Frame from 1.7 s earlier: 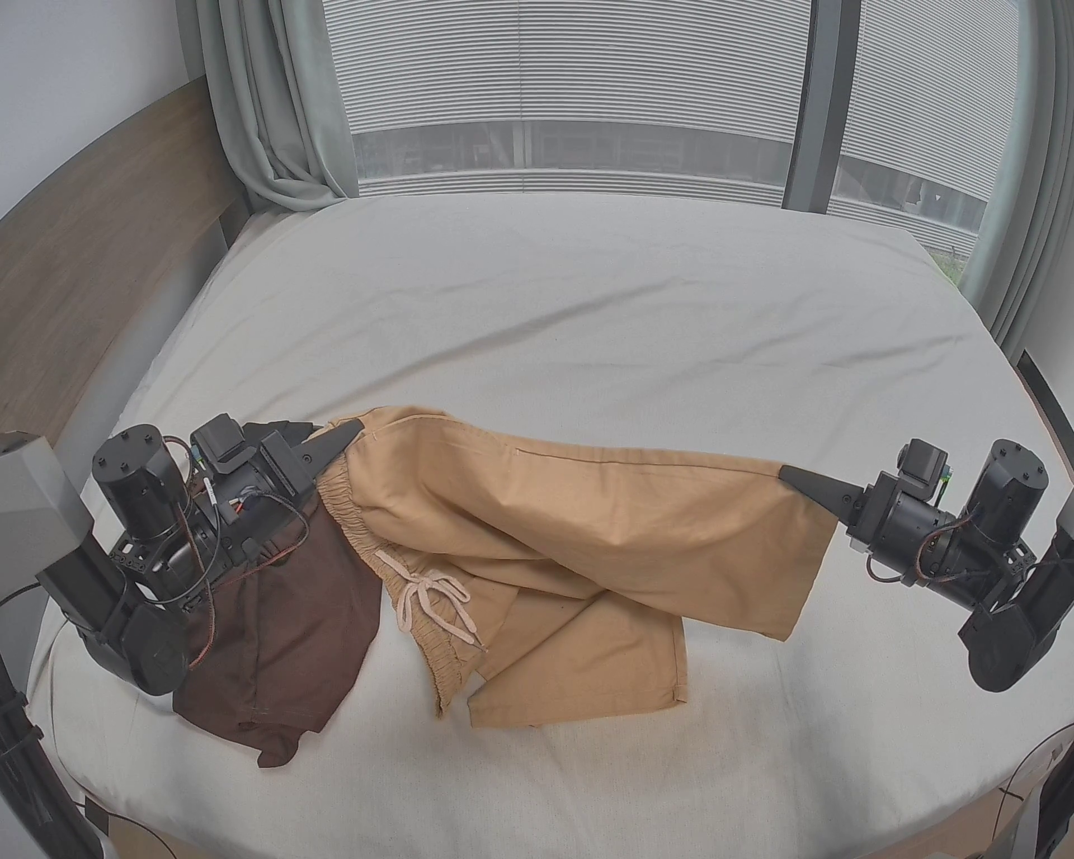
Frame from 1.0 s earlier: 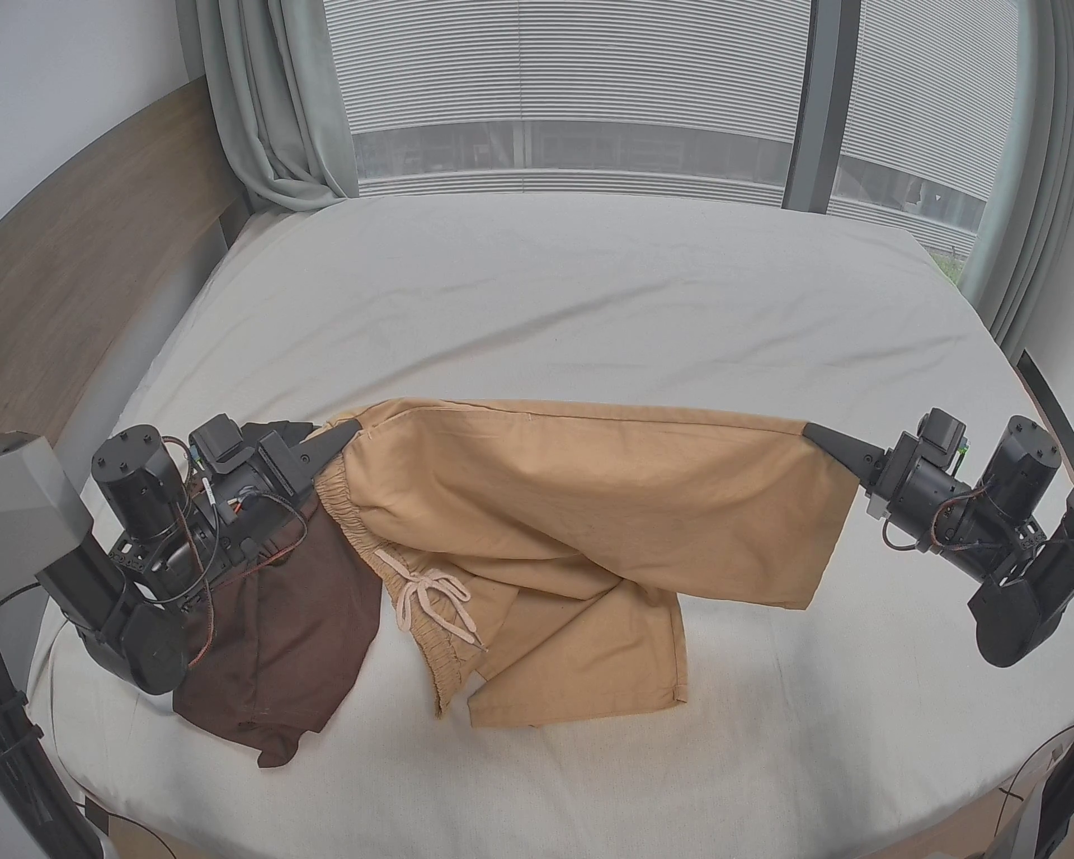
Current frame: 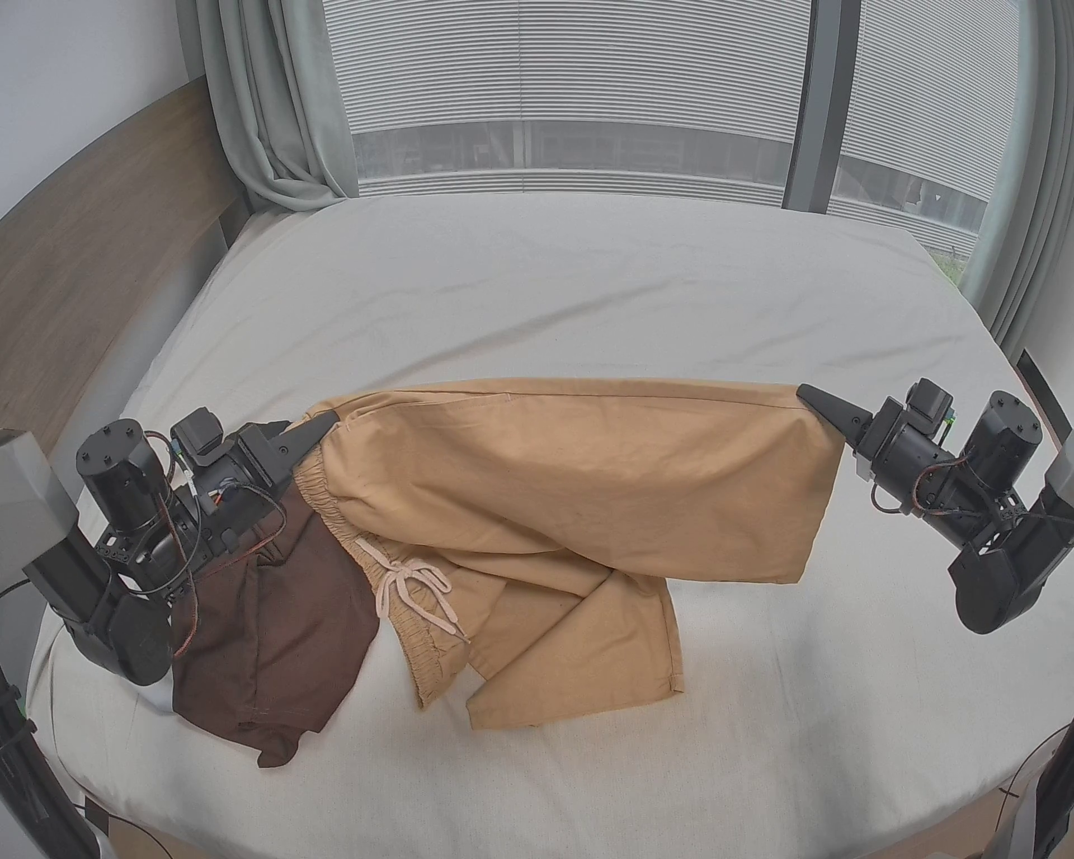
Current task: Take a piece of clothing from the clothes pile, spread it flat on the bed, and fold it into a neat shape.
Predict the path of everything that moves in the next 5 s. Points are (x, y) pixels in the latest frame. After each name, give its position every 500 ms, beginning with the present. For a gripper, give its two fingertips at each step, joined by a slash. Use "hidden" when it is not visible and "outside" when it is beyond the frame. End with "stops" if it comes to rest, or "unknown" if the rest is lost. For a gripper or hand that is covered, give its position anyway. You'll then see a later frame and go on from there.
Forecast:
tan drawstring shorts: (566, 520) (562, 515) (558, 509) (557, 507) (562, 509) (560, 523) (545, 549) stops
robot's left gripper: (328, 418)/(330, 415) (322, 411)/(323, 409) (339, 396)/(341, 394) (357, 388)/(359, 386) (376, 388)/(377, 387) (383, 400)/(396, 383) (376, 438)/(404, 397) (354, 452)/(385, 407) (346, 497)/(380, 464) (352, 542)/(391, 520) (354, 562)/(395, 543)
robot's right gripper: (805, 386)/(806, 388) (798, 379)/(799, 381) (779, 363)/(780, 365) (761, 359)/(762, 360) (751, 369)/(752, 370) (737, 364)/(747, 378) (739, 382)/(757, 408) (726, 460)/(753, 479) (705, 552)/(741, 560) (694, 610)/(733, 615) (677, 635)/(716, 637)

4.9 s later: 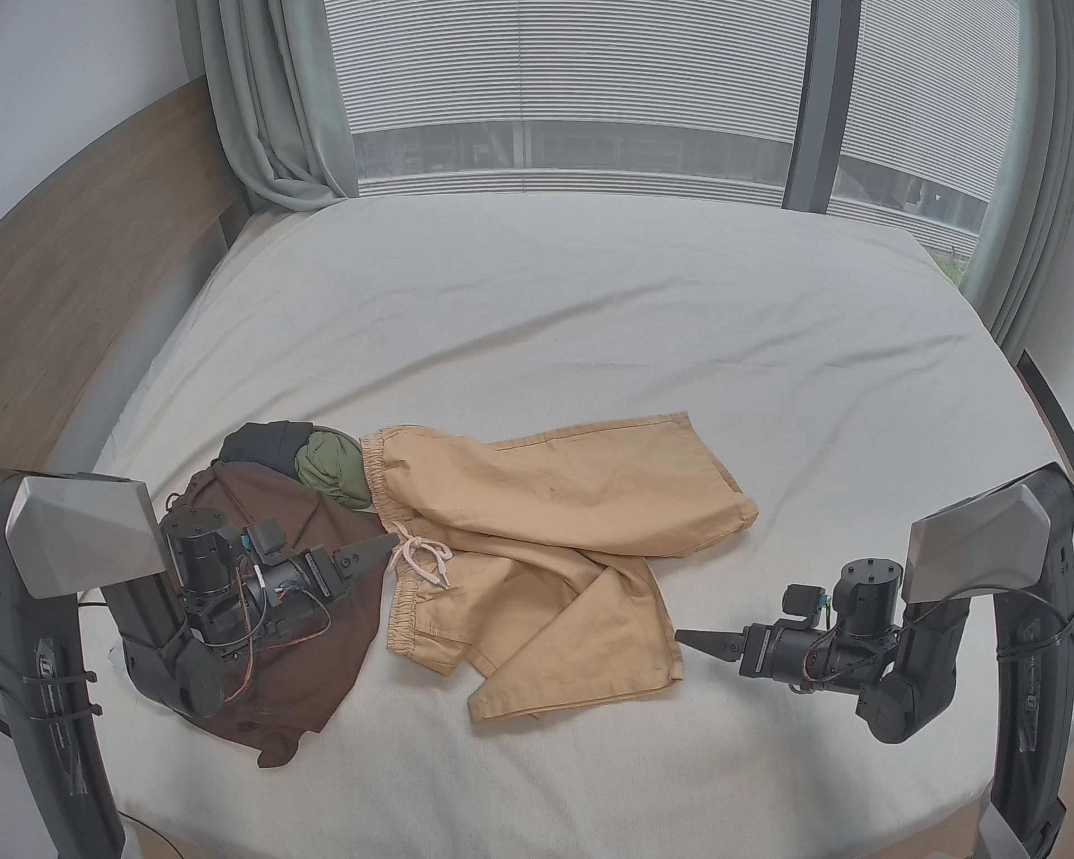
tan drawstring shorts: (544, 550) (544, 550) (544, 550) (547, 551) (557, 554) (564, 553) stops
robot's left gripper: (354, 558)/(395, 538) (353, 571)/(396, 557) (352, 569)/(395, 554) (351, 566)/(394, 551) (351, 565)/(394, 551) (353, 568)/(396, 554) (358, 578)/(402, 564) (366, 590)/(410, 577) (372, 602)/(417, 589) (391, 635)/(436, 622) (398, 637)/(439, 626)
robot's right gripper: (680, 630)/(719, 633) (660, 658)/(702, 659) (647, 667)/(685, 667) (671, 662)/(674, 662) (723, 614)/(725, 614) (747, 570)/(750, 571) (760, 538)/(762, 539) (738, 537)/(777, 546) (743, 525)/(788, 533) (745, 514)/(789, 522) (743, 516)/(788, 524)

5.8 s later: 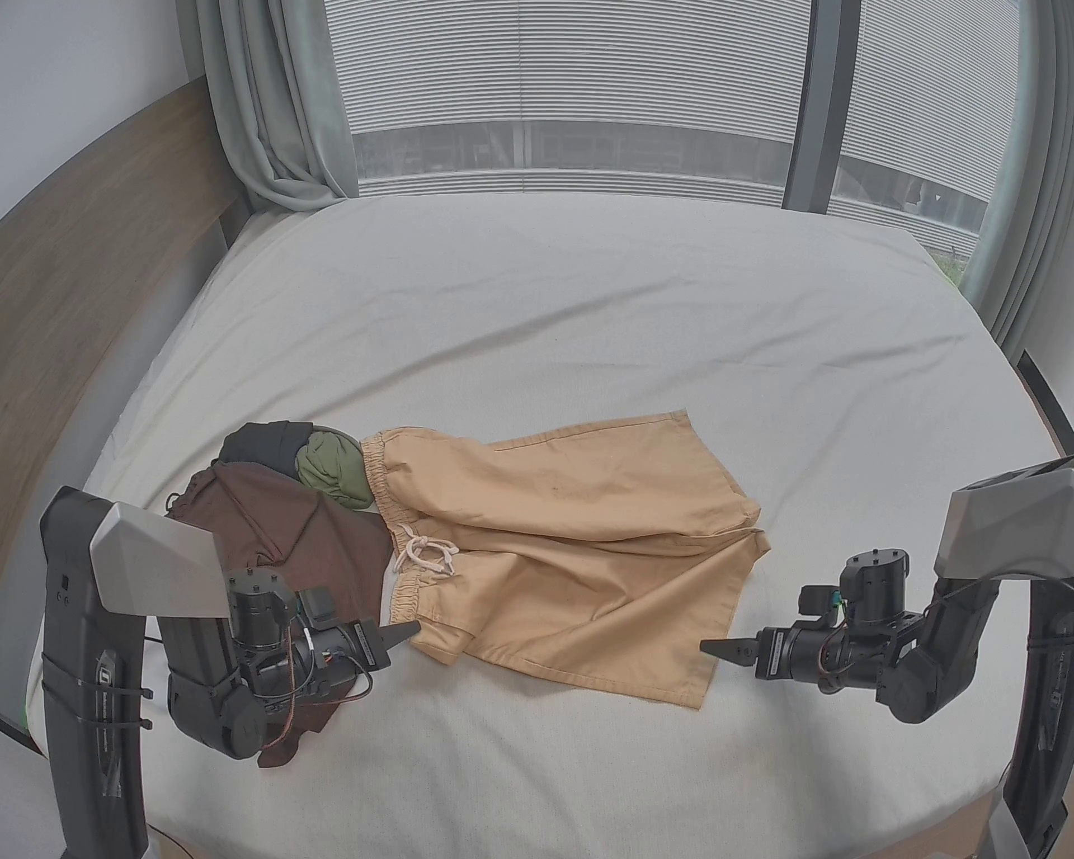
tan drawstring shorts: (567, 549) (567, 549) (567, 549) (568, 549) (570, 554) (575, 574) (574, 599) (572, 602) (572, 606) (569, 613) (568, 605)
robot's left gripper: (414, 624)/(417, 623) (412, 623)/(416, 622) (412, 622)/(416, 620) (413, 621)/(416, 620) (406, 622)/(410, 621) (378, 655)/(382, 654) (366, 699)/(370, 699) (360, 721)/(364, 721) (362, 729)/(366, 729) (357, 746)/(361, 747) (357, 737)/(361, 738)
robot's right gripper: (706, 638)/(756, 639) (670, 680)/(721, 683) (655, 682)/(705, 691) (679, 684)/(682, 685) (698, 688)/(701, 689) (750, 701)/(753, 701) (766, 722)/(769, 722) (774, 728)/(777, 728) (776, 733)/(779, 732) (781, 740)/(784, 740) (782, 725)/(785, 725)

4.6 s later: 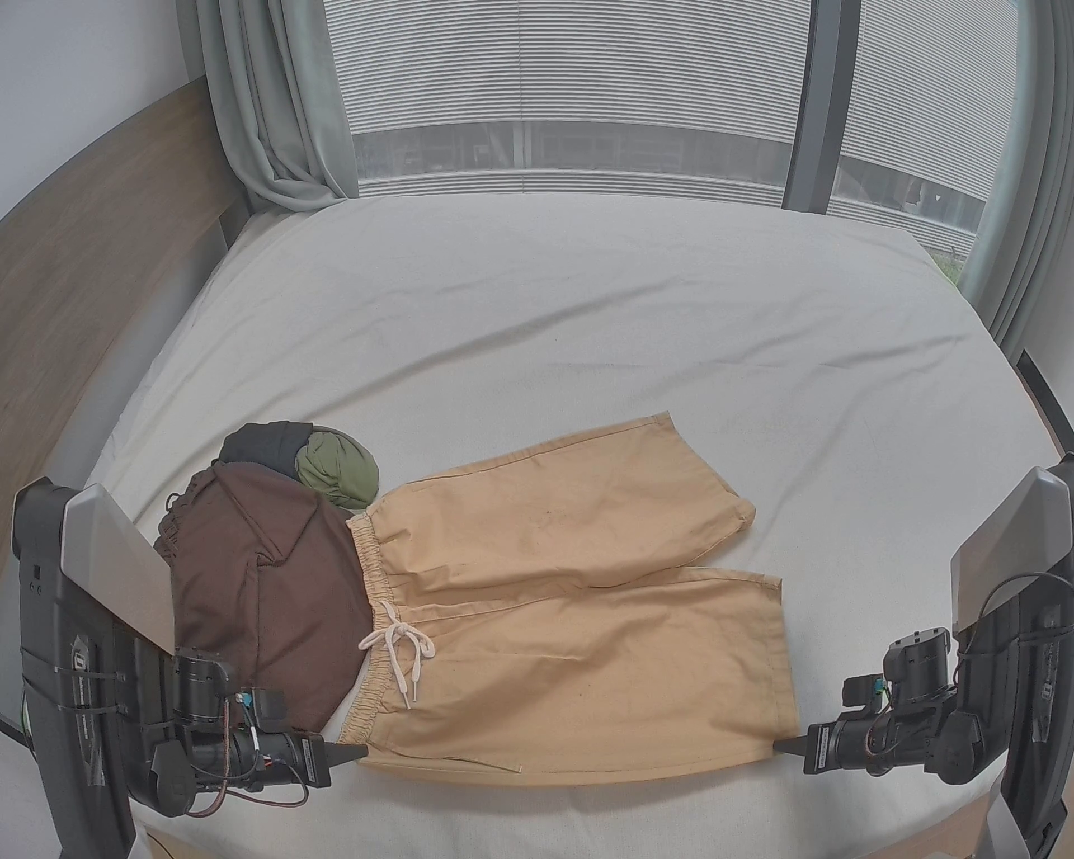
tan drawstring shorts: (569, 614) (567, 603) (565, 585) (562, 569) (559, 561) (560, 550) (568, 538) (577, 526) (576, 520) stops
robot's left gripper: (357, 748)/(361, 748) (358, 729)/(362, 729) (361, 680)/(365, 680) (359, 651)/(363, 650) (360, 640)/(364, 640) (364, 624)/(367, 623) (363, 592)/(366, 590) (362, 568)/(365, 566) (356, 548)/(359, 545) (355, 536)/(358, 533) (359, 527)/(362, 524)
robot's right gripper: (781, 740)/(784, 740) (782, 720)/(785, 720) (787, 680)/(790, 680) (787, 639)/(790, 639) (788, 594)/(791, 594) (782, 549)/(784, 549) (779, 499)/(781, 500) (777, 431)/(779, 433) (762, 401)/(765, 402) (739, 389)/(741, 391) (720, 402)/(723, 403)

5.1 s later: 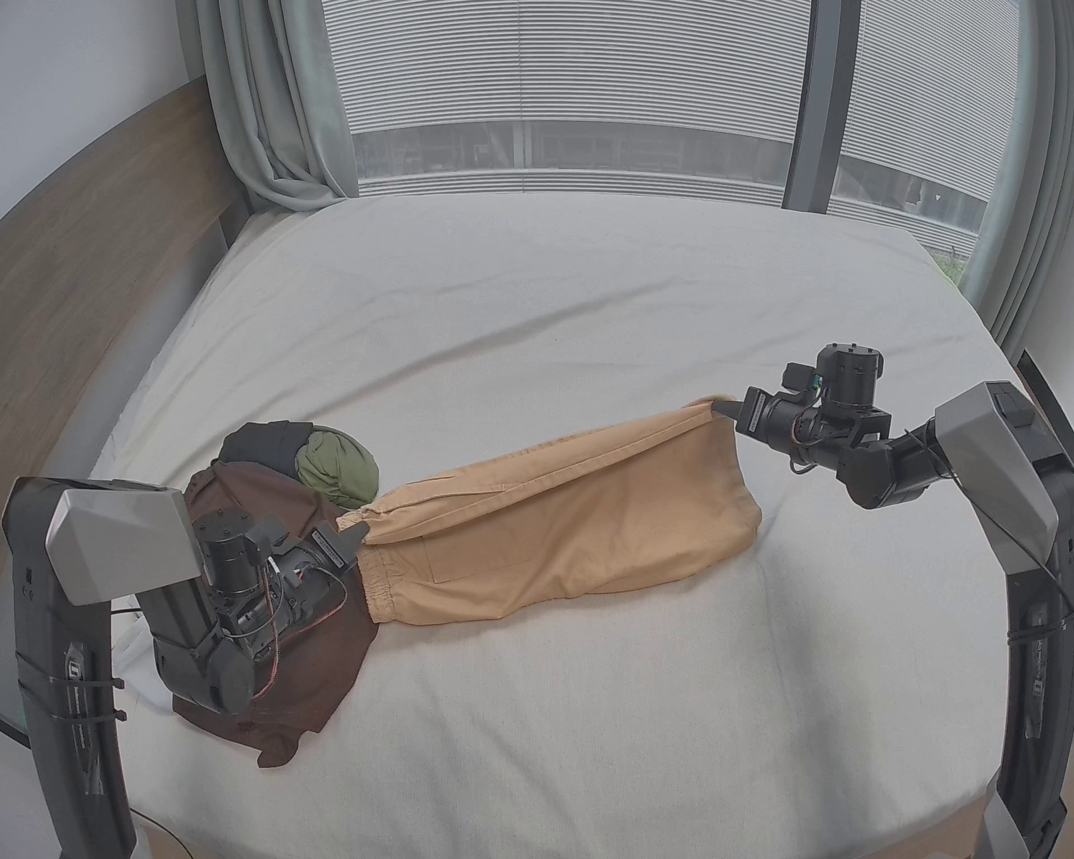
robot's left gripper: (359, 527)/(362, 524) (348, 531)/(362, 517) (328, 525)/(364, 486) (327, 508)/(367, 470) (326, 510)/(376, 485) (321, 515)/(372, 491) stops
robot's right gripper: (718, 403)/(720, 404) (697, 390)/(720, 401) (698, 417)/(741, 440) (703, 471)/(744, 496) (690, 511)/(732, 531) (667, 544)/(711, 562) (650, 562)/(695, 578) (630, 558)/(675, 576) (615, 538)/(656, 559) (625, 556)/(640, 564) (639, 560)/(642, 561)

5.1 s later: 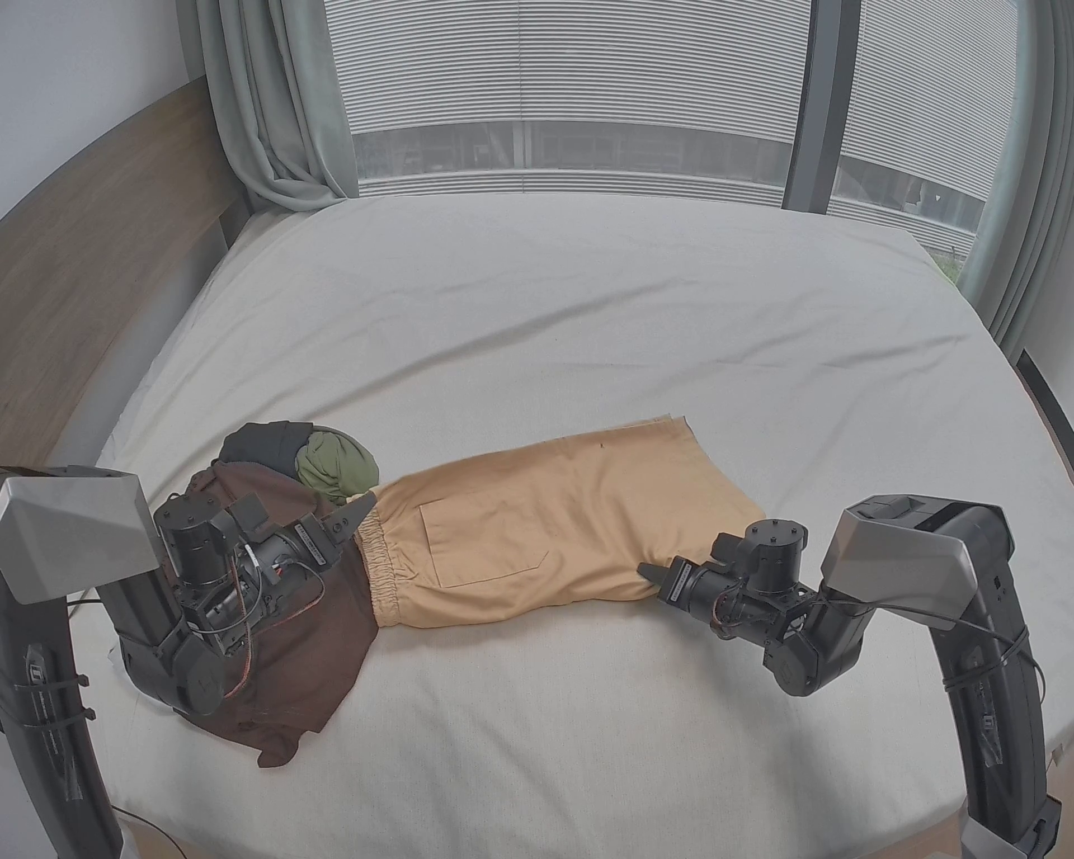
tan drawstring shorts: (562, 527) (583, 553) (610, 590) (624, 609) stops
robot's left gripper: (322, 521)/(371, 497) (320, 522)/(369, 497) (323, 530)/(373, 506) (337, 544)/(385, 521) (350, 554)/(396, 531) (361, 567)/(407, 546) (363, 576)/(409, 557) (375, 590)/(423, 571) (386, 617)/(433, 599) (394, 635)/(441, 616) (407, 643)/(454, 625)
robot's right gripper: (643, 563)/(646, 564) (663, 593)/(666, 593) (701, 640)/(704, 640) (718, 669)/(721, 669) (694, 687)/(751, 686) (692, 732)/(746, 718) (676, 709)/(723, 688) (684, 669)/(725, 651) (693, 658)/(734, 642) stops

